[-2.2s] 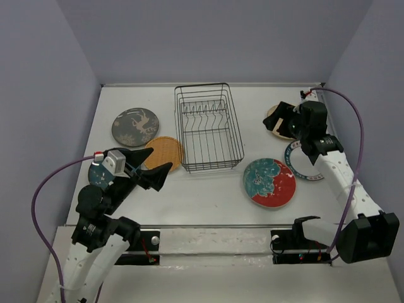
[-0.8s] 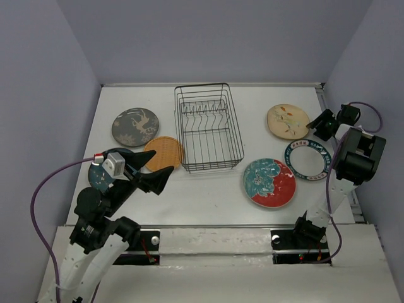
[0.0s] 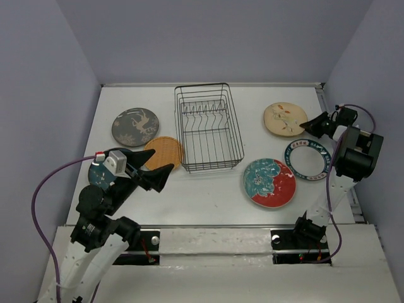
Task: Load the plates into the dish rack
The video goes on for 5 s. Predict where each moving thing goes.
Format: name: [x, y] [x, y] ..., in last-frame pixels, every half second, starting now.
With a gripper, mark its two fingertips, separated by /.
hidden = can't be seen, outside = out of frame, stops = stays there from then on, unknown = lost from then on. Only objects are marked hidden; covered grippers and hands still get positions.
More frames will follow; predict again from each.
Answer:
cream floral plate: [285, 119] [286, 90] [251, 72] [231, 88] [228, 94] hidden [225, 107] stops
robot's right gripper: [301, 126]/[302, 126] [305, 98]/[305, 98] [271, 71]/[271, 71] [245, 79]/[245, 79] [238, 85]/[238, 85] [230, 94]/[230, 94] [221, 101]/[231, 98] [237, 101]/[257, 101] [324, 146]/[332, 157] [319, 168]/[323, 180] [311, 171]/[311, 172]

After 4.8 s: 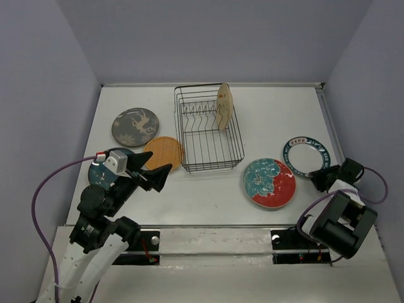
white plate with green rim: [306, 157] [307, 151] [288, 103] [230, 77] [219, 82] [219, 94] [218, 107] stops
robot's left gripper: [153, 152]/[171, 163] [154, 151]/[172, 162] [153, 149]/[173, 157] [148, 147]/[168, 153] [141, 148]/[162, 151] [142, 148]/[163, 153] [143, 148]/[164, 152] stops
robot's right gripper: [310, 172]/[311, 177] [316, 165]/[316, 165] [311, 119]/[311, 119] [250, 73]/[250, 73] [228, 82]/[228, 82] [227, 89]/[227, 89] [219, 103]/[219, 103] [210, 110]/[227, 108] [269, 150]/[287, 155] [273, 179]/[273, 179] [263, 166]/[263, 166]

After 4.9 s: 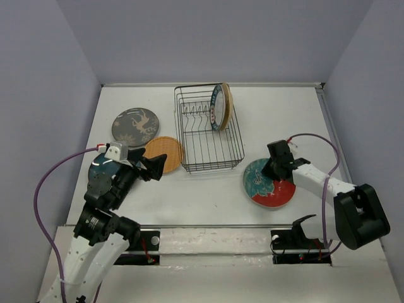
red and teal plate: [270, 182] [265, 163] [263, 153] [263, 153] [262, 151] [285, 142] [277, 100] [215, 73] hidden [211, 101] [211, 107]
robot's left gripper: [146, 148]/[166, 154] [146, 148]/[167, 154] [146, 148]/[167, 153] [146, 148]/[167, 153] [147, 148]/[167, 153] [146, 148]/[167, 153] [146, 147]/[166, 152] [134, 147]/[155, 145] [138, 148]/[158, 147] [141, 150]/[161, 148] [143, 151]/[163, 149]
robot's right gripper: [264, 173]/[264, 173] [265, 138]/[265, 138] [275, 151]/[288, 161] [272, 162]/[279, 172] [273, 165]/[273, 165] [296, 158]/[296, 158] [299, 103]/[299, 103] [233, 74]/[233, 74] [222, 82]/[222, 82] [222, 86]/[223, 86] [216, 102]/[217, 102]

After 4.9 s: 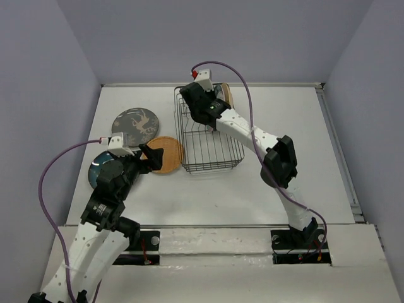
orange woven plate: [162, 155] [162, 155] [162, 155] [162, 155] [162, 155] [162, 154] [155, 152] [144, 145] [140, 136] [155, 136] [167, 129]
robot's left gripper: [142, 151]/[162, 149] [148, 155]/[167, 151] [150, 174]/[163, 164] [151, 176]/[159, 165] [153, 172]/[156, 168] [150, 166]/[151, 165] [142, 162]/[143, 161] [131, 154]/[132, 153] [112, 140]/[113, 140] [135, 142]/[136, 142] [137, 141]/[150, 137]
robot's right gripper: [217, 100]/[217, 100] [205, 104]/[223, 101] [209, 107]/[229, 101] [205, 125]/[223, 118] [205, 125]/[223, 119] [203, 127]/[220, 120] [194, 135]/[209, 127] [184, 141]/[196, 132] [176, 141]/[187, 132] [170, 145]/[178, 136] [181, 141]/[181, 141]

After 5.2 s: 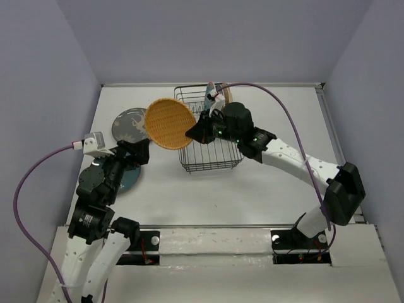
orange woven plate: [170, 124] [197, 89] hidden hidden [203, 112] stops
grey deer plate: [135, 127] [135, 127] [135, 127] [135, 127] [135, 127] [135, 127] [135, 127] [135, 127] [136, 127] [141, 122] [143, 120]
robot's left gripper: [128, 143]/[148, 138] [125, 149]/[147, 144] [130, 149]/[151, 146] [130, 149]/[151, 146] [131, 149]/[152, 145] [129, 140]/[147, 130] [110, 138]/[124, 128] [110, 138]/[121, 129] [115, 133]/[122, 127] [121, 124]/[121, 124] [124, 125]/[124, 125]
robot's right gripper: [187, 132]/[187, 131] [206, 101]/[206, 101] [213, 109]/[213, 109] [206, 118]/[210, 118] [202, 106]/[217, 106] [215, 137]/[229, 132] [224, 145]/[237, 140] [220, 146]/[233, 141] [218, 148]/[230, 143] [215, 149]/[228, 144] [203, 141]/[214, 136]

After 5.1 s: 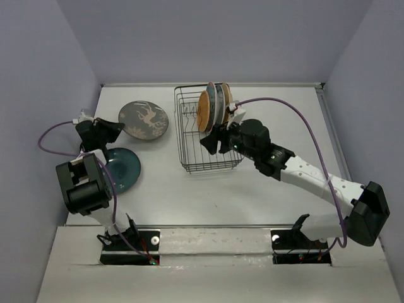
grey deer plate: [143, 120] [136, 101] [143, 96] [157, 100] [169, 100] [189, 98] [198, 92] [198, 104] [198, 108] stops
robot's left gripper: [122, 123]/[122, 123] [111, 109]/[111, 109] [118, 103]/[118, 103] [130, 103]/[130, 103] [136, 101]/[136, 101] [122, 100]/[123, 92] [118, 100]/[120, 91] [118, 100]/[120, 91] [127, 97]/[130, 90] [119, 89]/[128, 90] [110, 87]/[121, 89]
robot's right gripper: [200, 141]/[211, 135] [178, 131]/[194, 124] [180, 92]/[193, 89] [176, 108]/[186, 106] [178, 104]/[178, 104] [208, 100]/[209, 100] [209, 98]/[210, 98] [204, 107]/[205, 107] [199, 108]/[212, 107] [160, 113]/[177, 108] [133, 157]/[145, 150]

